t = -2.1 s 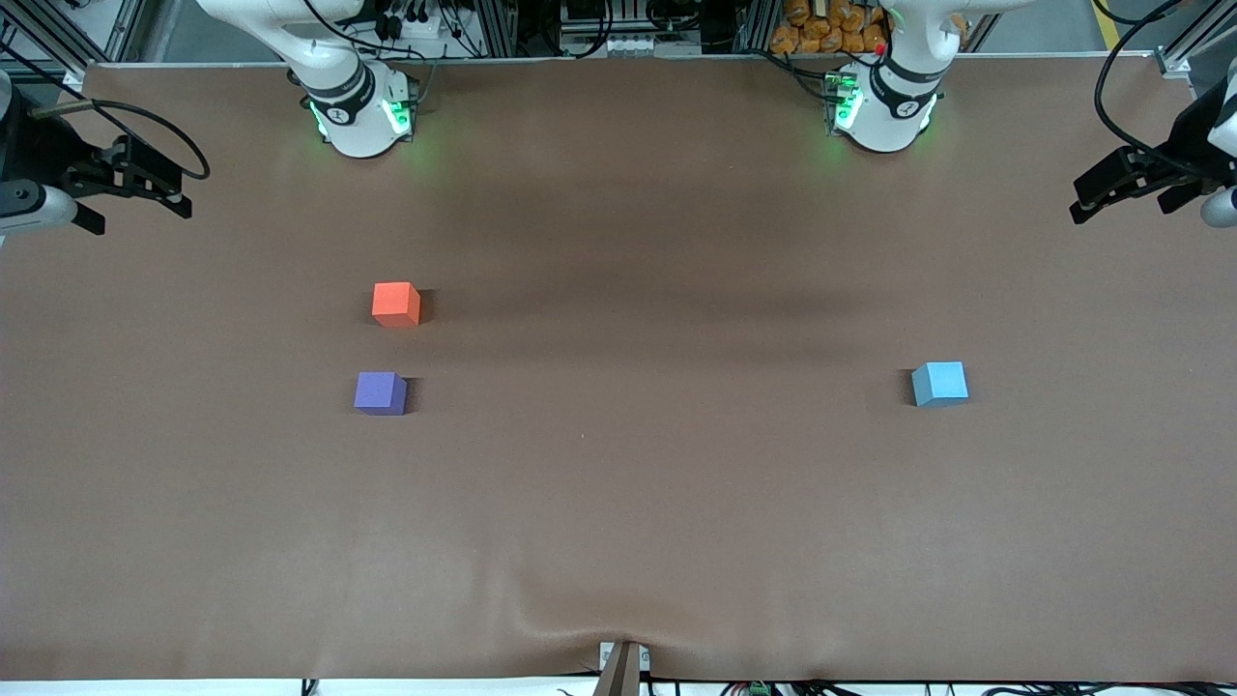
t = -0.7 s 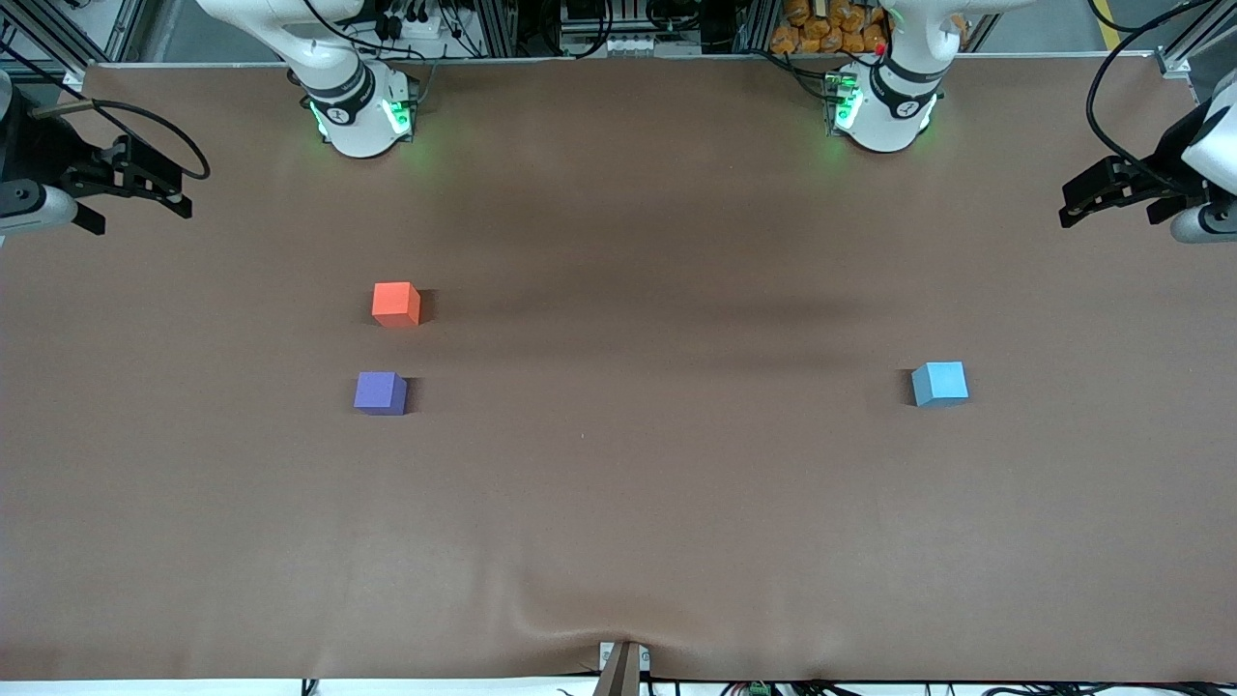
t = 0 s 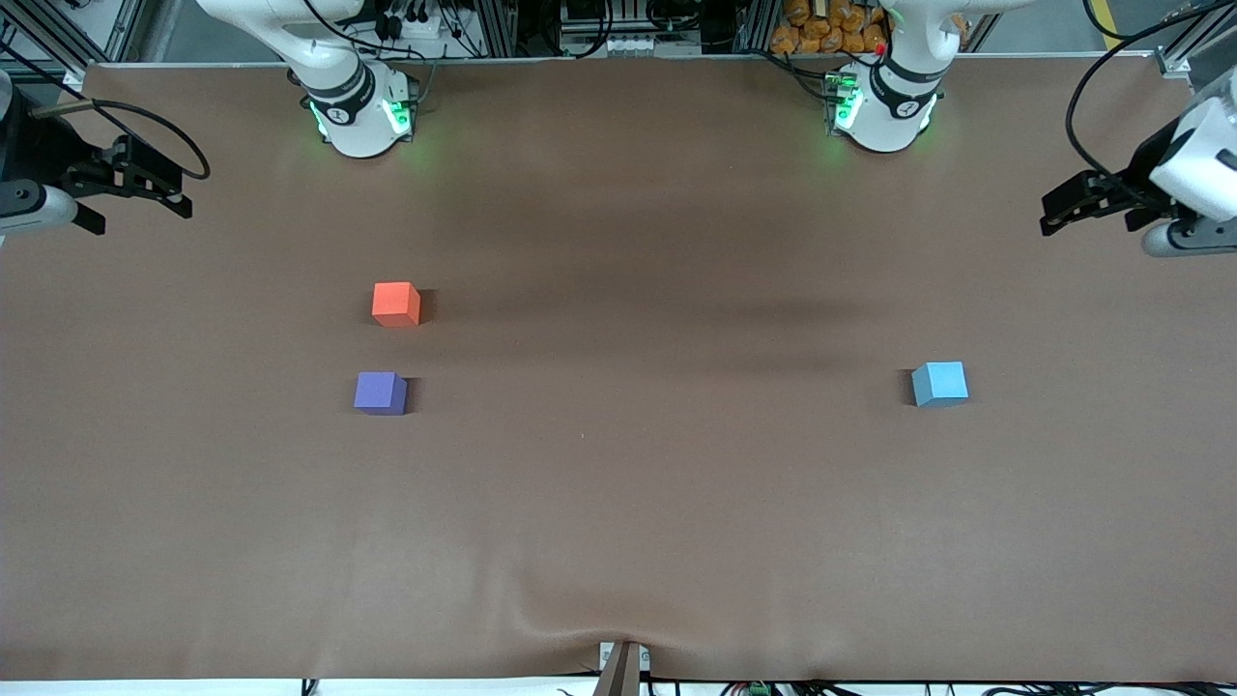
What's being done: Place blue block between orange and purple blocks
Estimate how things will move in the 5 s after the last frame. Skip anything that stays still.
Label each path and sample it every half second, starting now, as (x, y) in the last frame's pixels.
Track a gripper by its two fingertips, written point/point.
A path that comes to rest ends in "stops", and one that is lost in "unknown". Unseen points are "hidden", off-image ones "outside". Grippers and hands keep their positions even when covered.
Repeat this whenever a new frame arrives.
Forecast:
light blue block: (939, 383) (939, 383) (939, 383) (939, 383) (939, 383) (939, 383) (919, 384) (887, 385) hidden hidden (574, 307)
robot's left gripper: (1046, 230)/(1123, 225) (1018, 264)/(1090, 260) (981, 329)/(1042, 323) (942, 375)/(994, 368) (933, 387)/(983, 380) (918, 386)/(966, 380) (916, 386)/(946, 382) (828, 369)/(857, 376) (672, 317)/(701, 329) (574, 299)/(601, 308) (548, 299)/(594, 309)

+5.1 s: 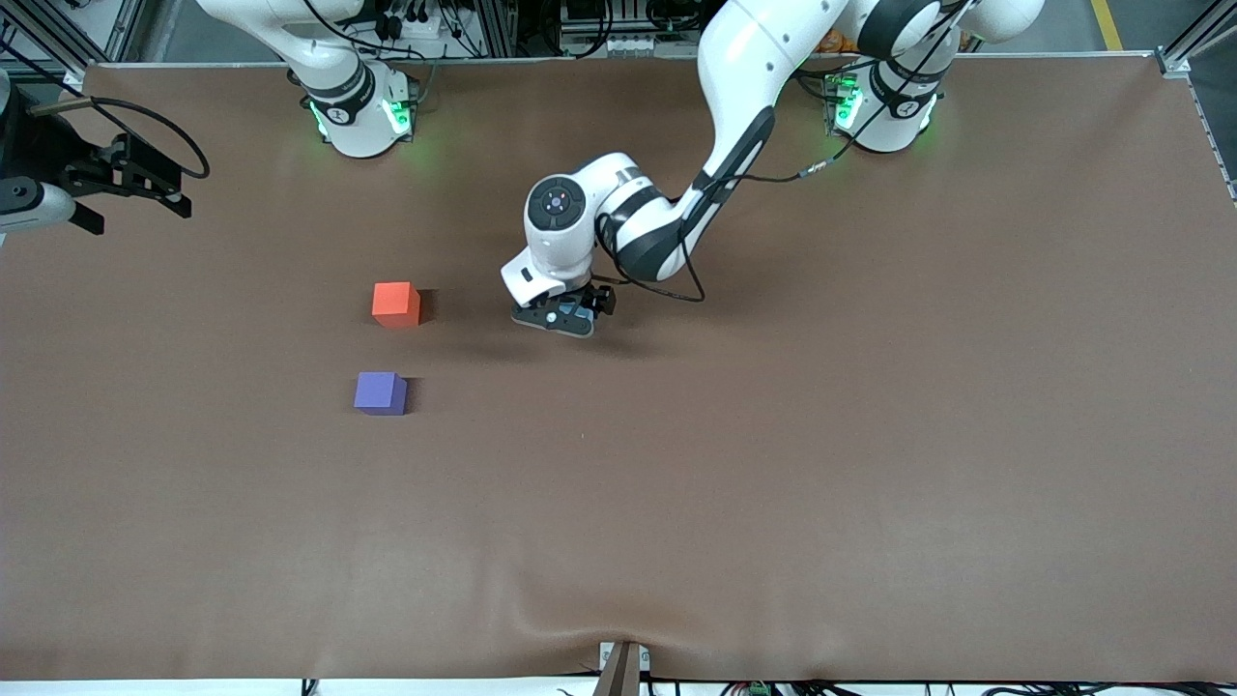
light blue block: (574, 307) (574, 307) (574, 307) (574, 307) (574, 307) (574, 307) (574, 307) (540, 312) (445, 325) (380, 335) (367, 343)
robot's left gripper: (546, 298)/(594, 310) (666, 318)/(731, 316) (869, 334)/(941, 319) (974, 347)/(1045, 329) (1058, 333)/(1133, 318) (1058, 321)/(1137, 312) (1024, 284)/(1105, 281) (1029, 268)/(1112, 267) stops
robot's right gripper: (107, 227)/(188, 211) (175, 301)/(244, 287) (244, 328)/(308, 317) (388, 305)/(450, 306) (507, 306)/(561, 311) (546, 297)/(595, 305) (552, 295)/(599, 305) (559, 302)/(588, 308) (443, 309)/(475, 313) (363, 324)/(393, 326) (347, 334)/(376, 335)

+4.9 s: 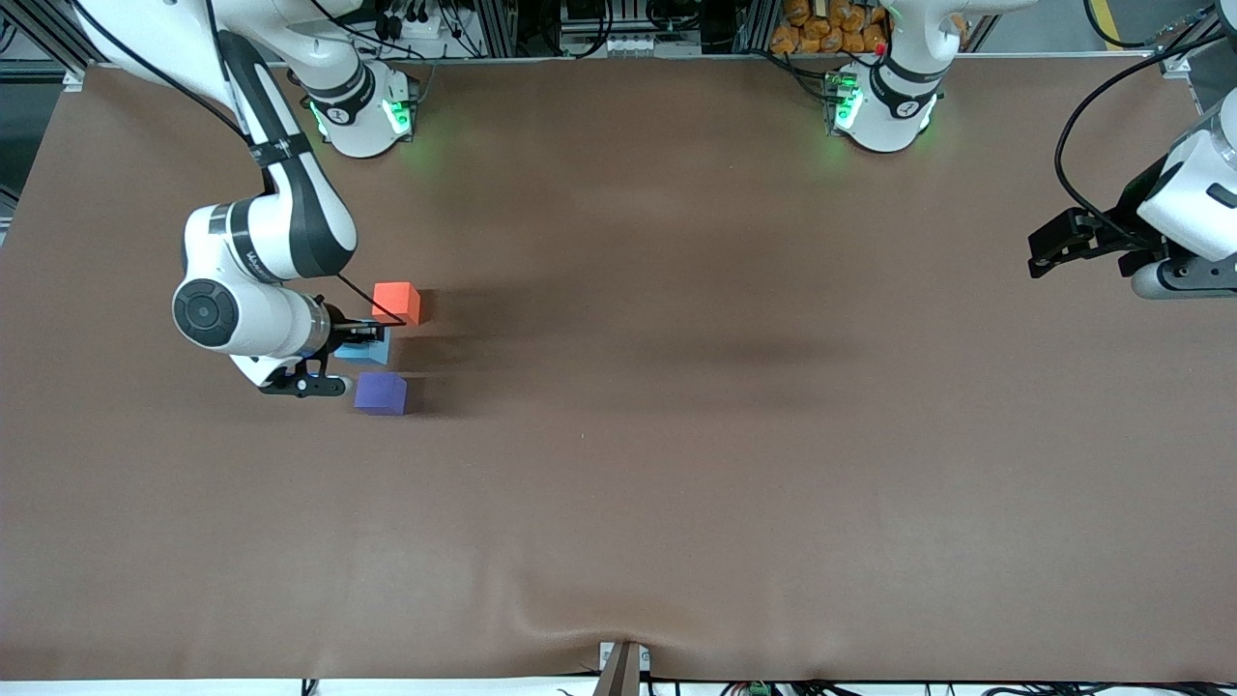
robot's left gripper: (1036, 271)/(1118, 268) (1033, 271)/(1114, 269) (1031, 271)/(1112, 269) (1030, 271)/(1111, 269) (1029, 272)/(1110, 270) (1032, 272)/(1112, 270) (1050, 267)/(1131, 263) (1056, 251)/(1139, 247) (1052, 250)/(1133, 246) (1047, 240)/(1127, 236) (1050, 241)/(1130, 236)
robot's right gripper: (347, 334)/(376, 335) (356, 337)/(384, 337) (363, 340)/(391, 341) (370, 343)/(396, 343) (349, 334)/(399, 334) (273, 337)/(336, 337) (148, 312)/(218, 317) (96, 243)/(172, 247) (94, 235)/(173, 231) (83, 241)/(164, 236) (85, 241)/(163, 236)

